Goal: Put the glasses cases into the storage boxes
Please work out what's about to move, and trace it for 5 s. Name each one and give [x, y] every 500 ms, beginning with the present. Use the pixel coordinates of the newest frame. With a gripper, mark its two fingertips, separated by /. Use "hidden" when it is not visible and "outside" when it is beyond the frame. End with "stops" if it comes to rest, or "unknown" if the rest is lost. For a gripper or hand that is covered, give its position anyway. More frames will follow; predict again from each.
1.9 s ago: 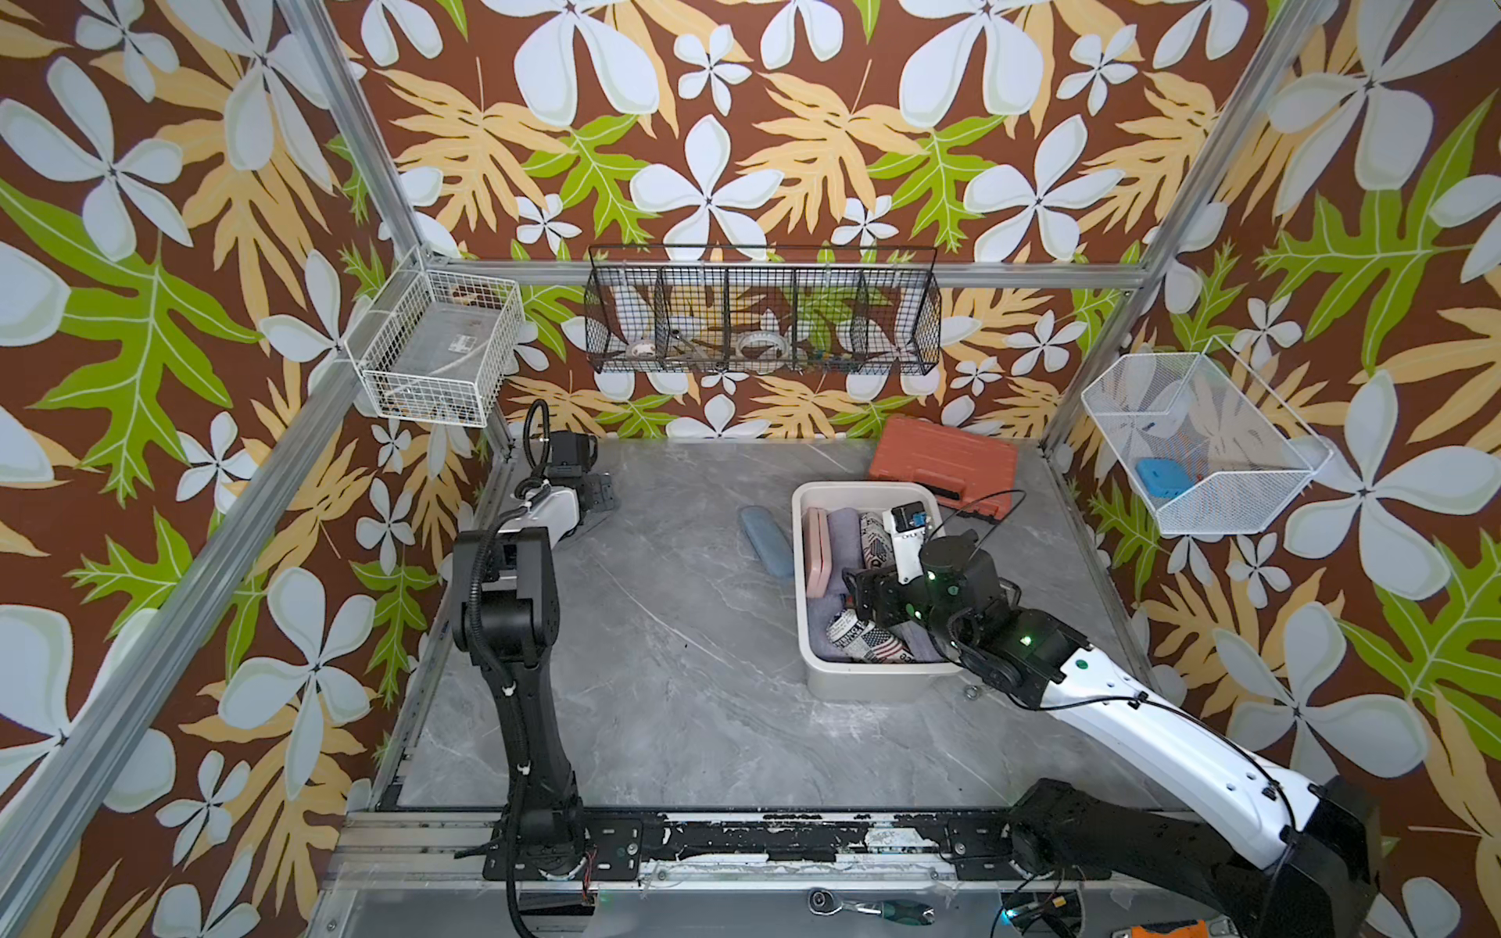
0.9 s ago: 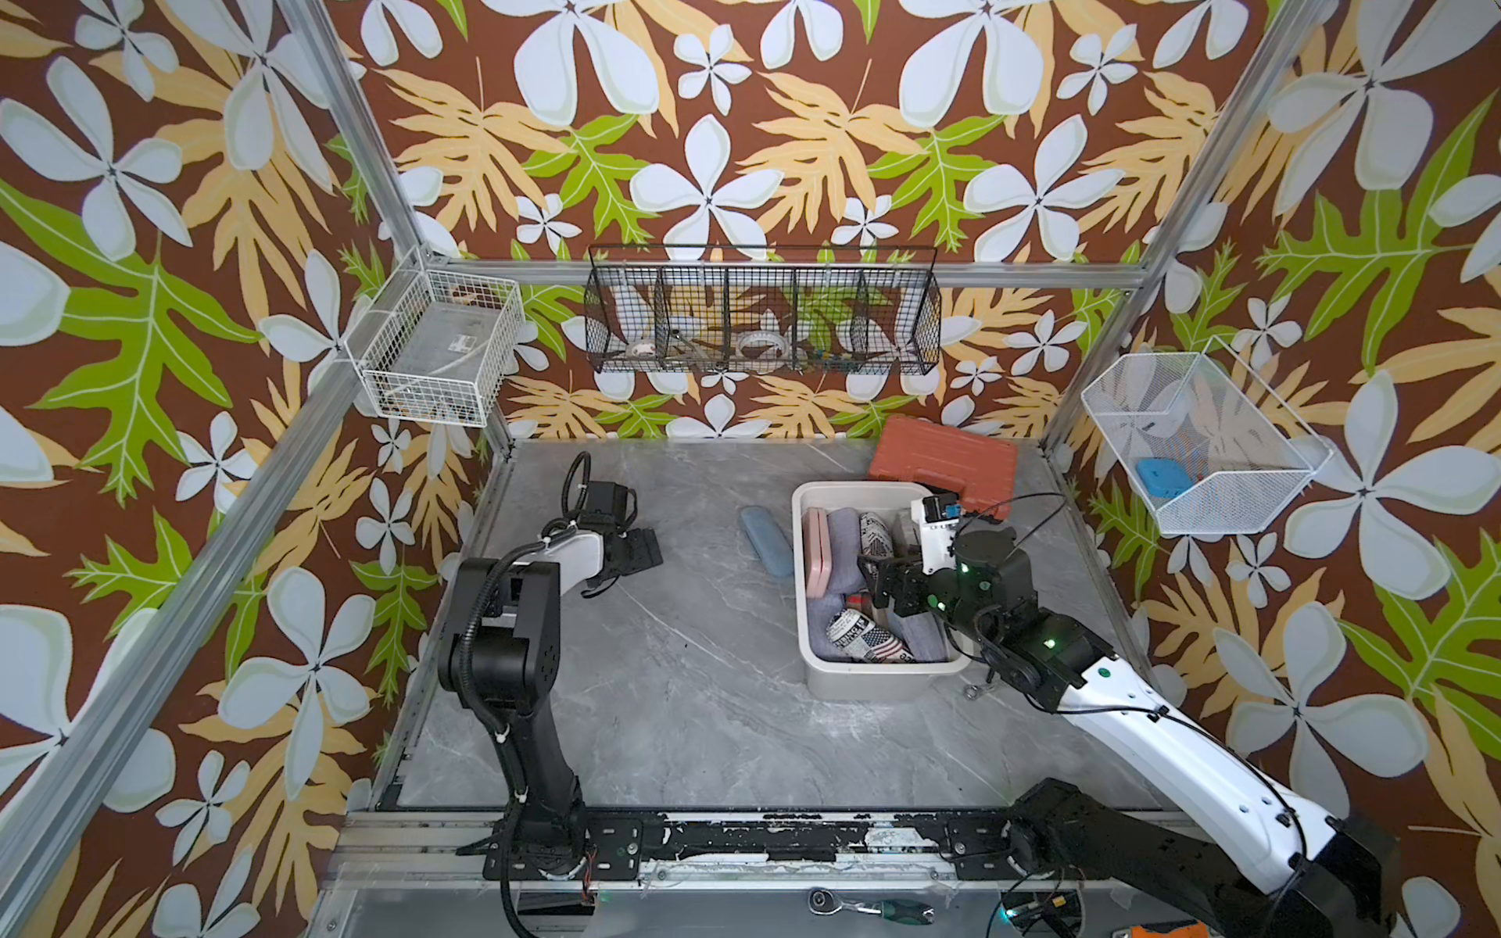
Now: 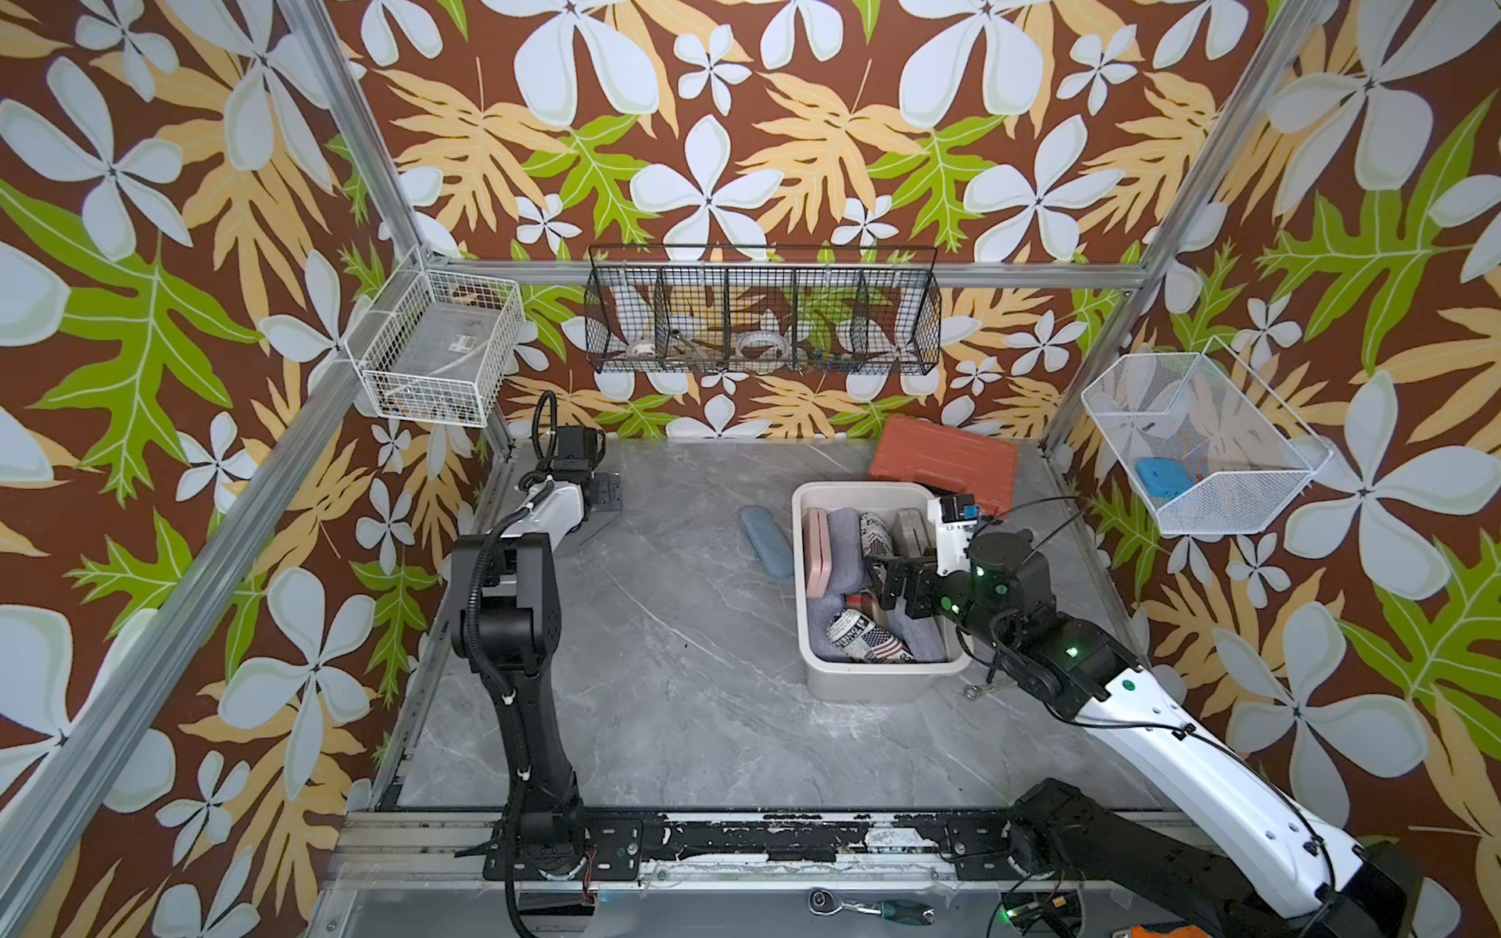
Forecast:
grey glasses case: [598, 492] [598, 501] [598, 513] [596, 520] [622, 506] [706, 506] [766, 514] [774, 517] [793, 514] [827, 541] [846, 567]
robot's left gripper: [552, 497]/[606, 493] [561, 513]/[613, 508] [573, 538]/[623, 528] [576, 544]/[606, 537] [601, 527]/[633, 516] [733, 511]/[766, 513] [756, 523]/[786, 528] [757, 523]/[788, 529] [746, 517]/[794, 529] [730, 508]/[783, 520] [734, 513]/[787, 523]
robot's right gripper: [867, 560]/[922, 554] [863, 565]/[919, 556] [867, 563]/[923, 553] [870, 563]/[924, 552] [863, 549]/[914, 540] [842, 524]/[882, 522] [778, 483]/[806, 485] [763, 478]/[775, 480] [776, 479]/[786, 479] [847, 509]/[860, 509] [833, 525]/[846, 526]

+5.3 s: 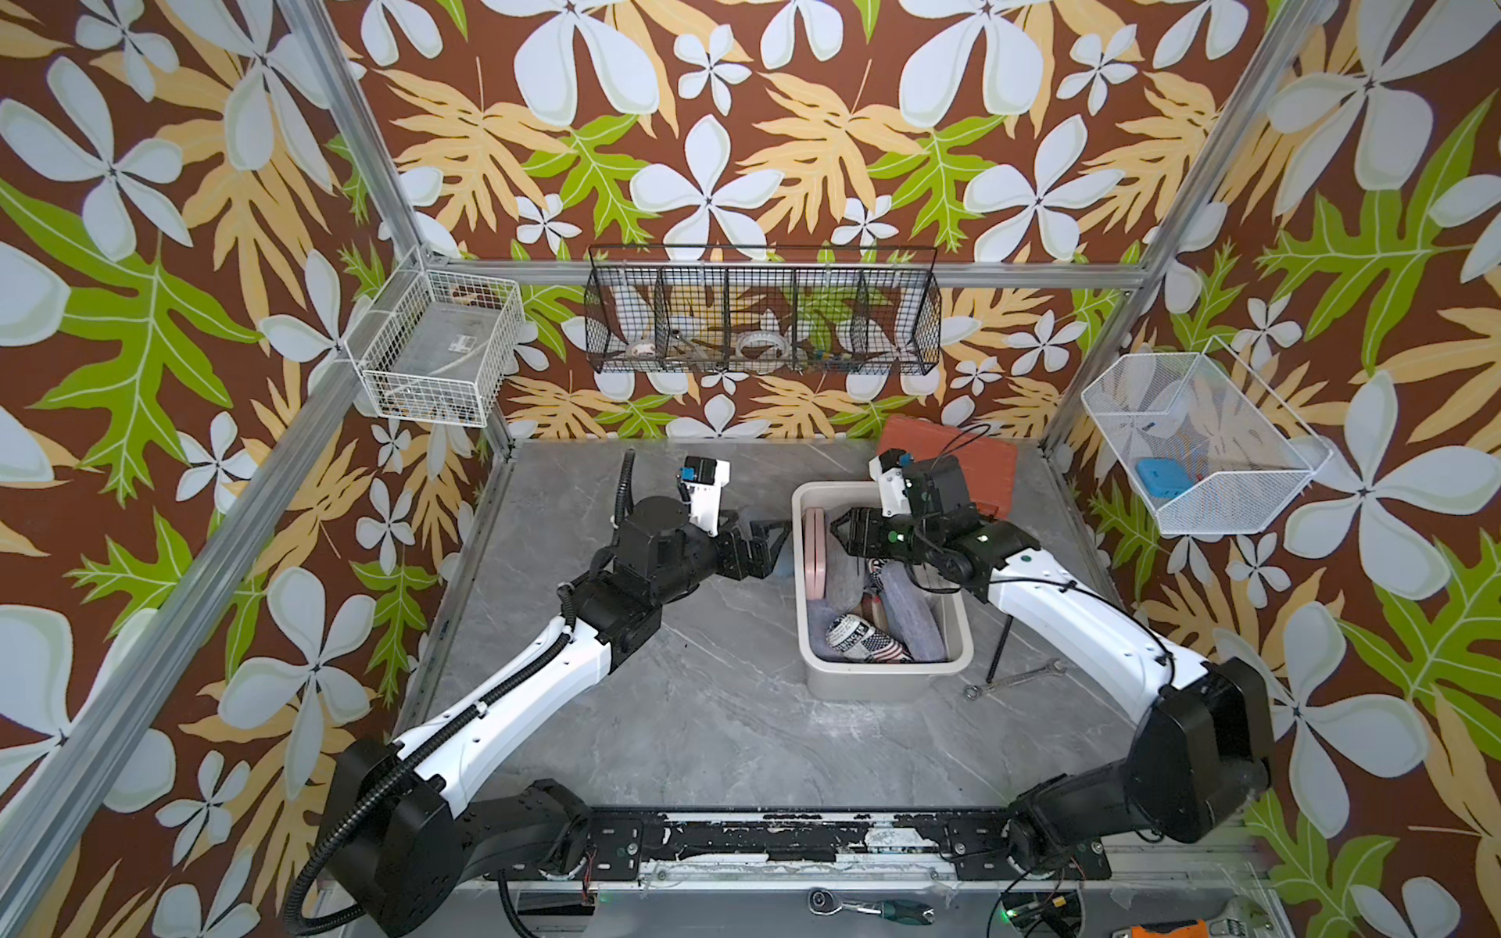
blue glasses case: [767, 542] [767, 542] [767, 542] [767, 542] [769, 537] [732, 559] [712, 568] [699, 574] [708, 565] [752, 538] [774, 529]
robot's left gripper: [739, 514]/[790, 524] [721, 517]/[777, 513] [722, 540]/[776, 532] [721, 530]/[771, 517] [737, 533]/[777, 523] [698, 550]/[734, 547] [687, 555]/[732, 557] [683, 572]/[723, 574] [698, 565]/[732, 565] [741, 533]/[775, 536] [767, 525]/[798, 533]
robot's right gripper: [832, 527]/[861, 529] [848, 554]/[865, 553] [869, 541]/[902, 540] [882, 533]/[928, 532] [885, 539]/[930, 539] [895, 540]/[944, 541] [888, 543]/[936, 542] [869, 534]/[916, 532] [864, 525]/[909, 524] [830, 508]/[865, 508] [776, 493]/[802, 493]

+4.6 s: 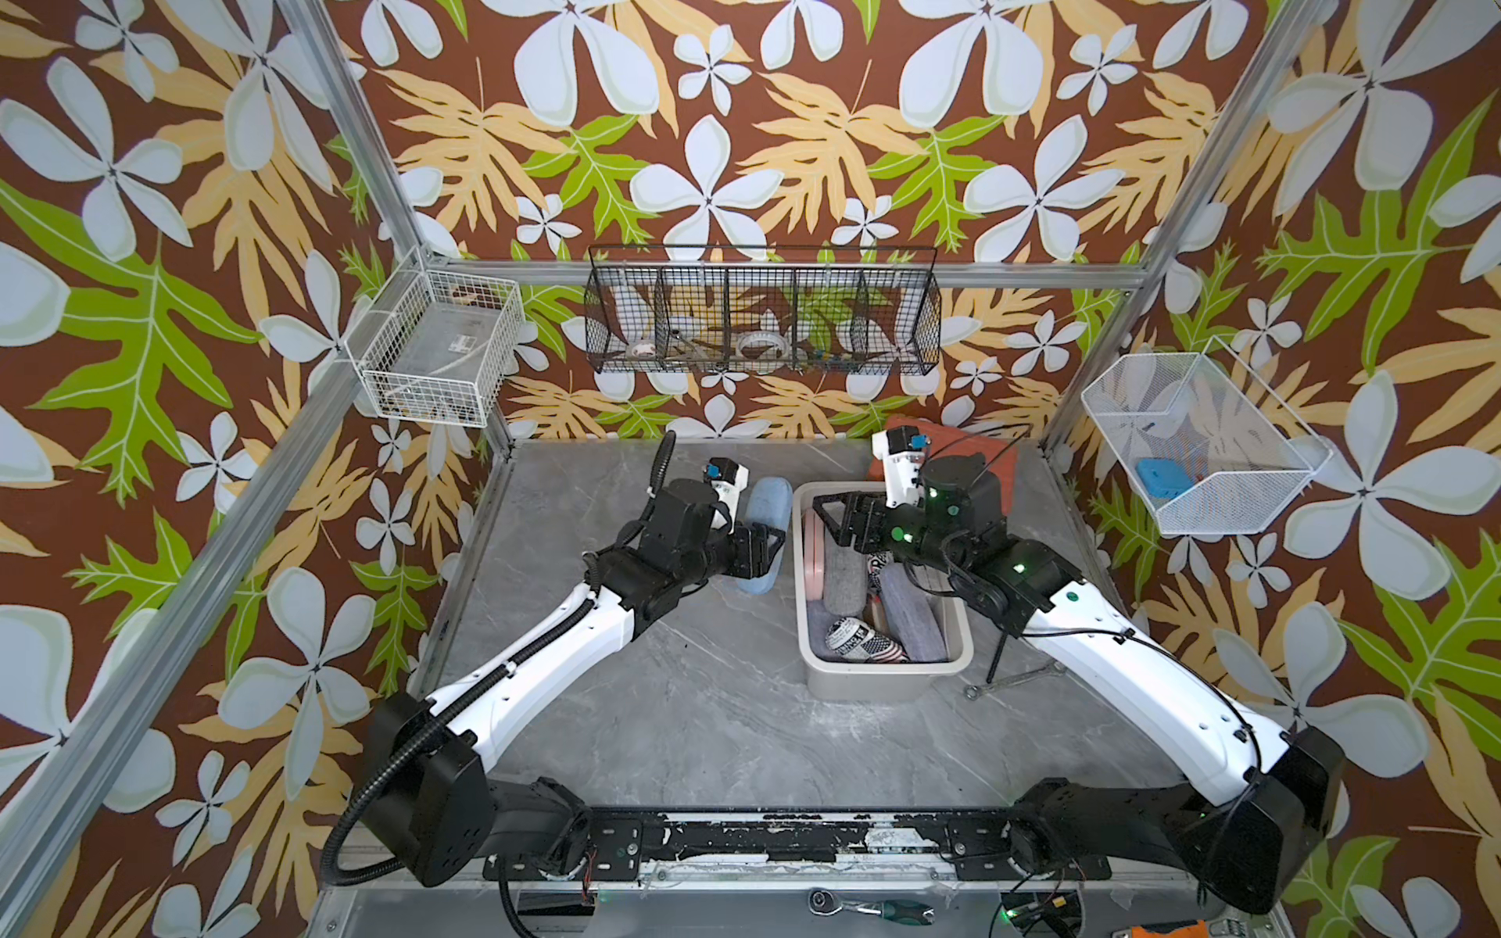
grey glasses case: [844, 560] [844, 560] [844, 560] [844, 560] [844, 560] [844, 560] [844, 560] [833, 568] [810, 585] [787, 600] [769, 603]
blue glasses case: [762, 532] [777, 528] [803, 517] [863, 526] [920, 576] [929, 604] [928, 606] [917, 613] [892, 629] [866, 645] [849, 650]
white storage box: [879, 584] [879, 584] [879, 584] [879, 584] [879, 584] [879, 584] [879, 584] [868, 592] [842, 610] [817, 626] [797, 628]
robot's left gripper: [749, 532]/[783, 536] [769, 527]/[800, 534] [768, 523]/[815, 536] [736, 507]/[787, 519] [738, 509]/[790, 516] [749, 517]/[799, 521] [783, 549]/[815, 548] [802, 565]/[819, 563] [799, 569]/[804, 568] [741, 593]/[745, 591] [723, 598]/[735, 595]
robot's right gripper: [815, 502]/[849, 501] [775, 496]/[795, 495] [785, 483]/[795, 483] [865, 488]/[879, 486] [921, 513]/[937, 511] [901, 573]/[933, 564] [909, 560]/[958, 550] [916, 545]/[967, 537] [923, 552]/[976, 545] [920, 542]/[973, 538] [925, 528]/[983, 528]

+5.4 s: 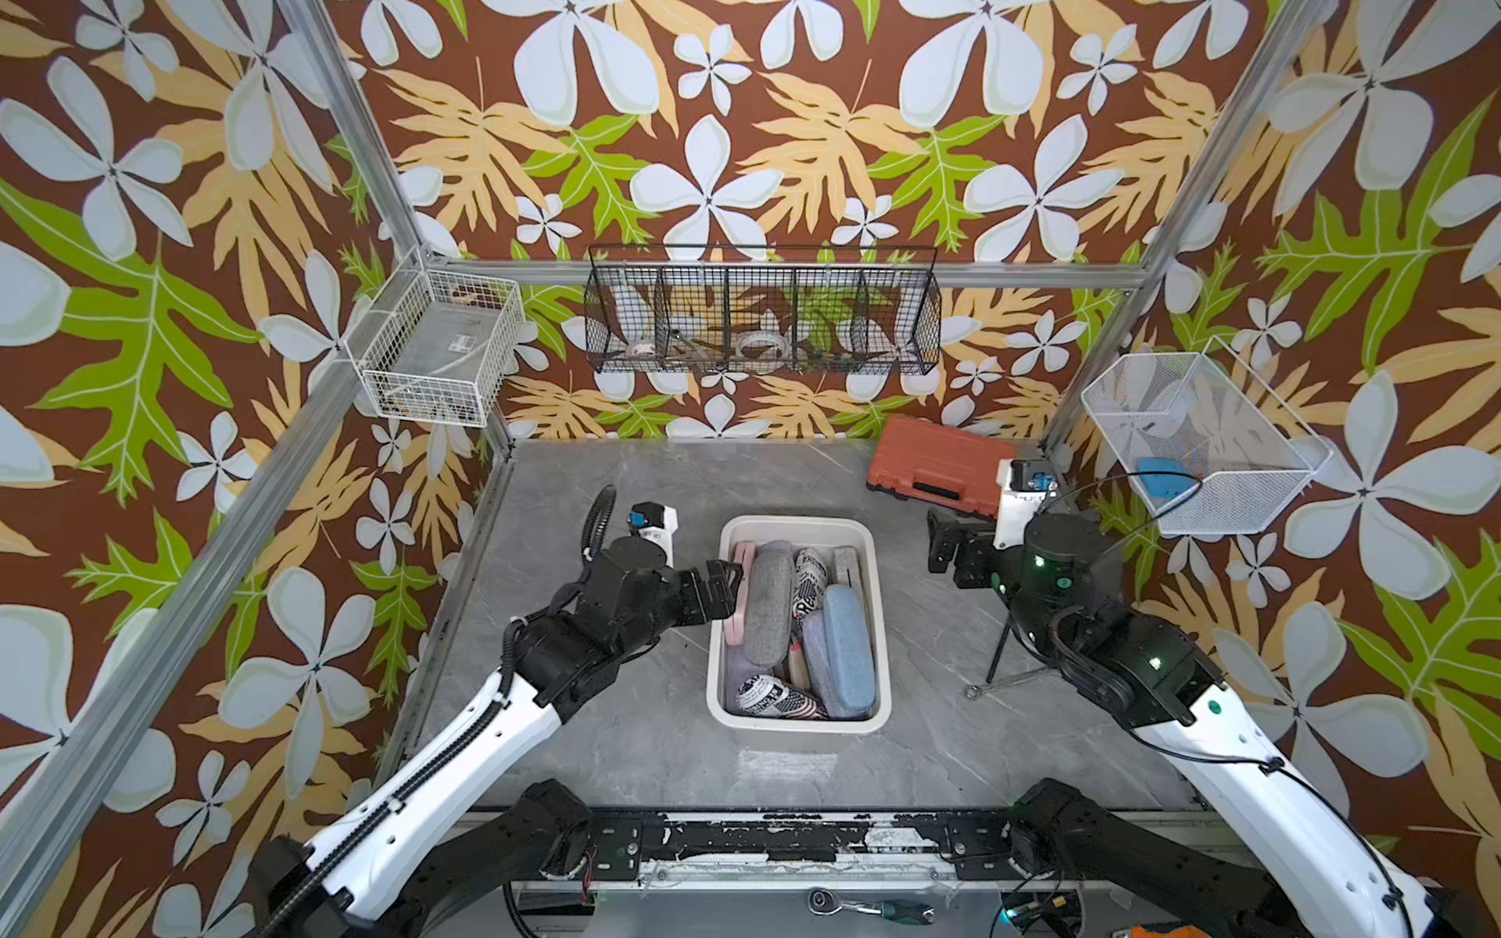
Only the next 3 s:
robot's left gripper: [684, 578]/[742, 571] [573, 591]/[639, 567] [517, 617]/[579, 587] [538, 580]/[599, 562] stops
robot's right gripper: [930, 513]/[1005, 512] [955, 524]/[1028, 526] [935, 548]/[999, 543] [934, 588]/[995, 579] [965, 567]/[1026, 571] stops

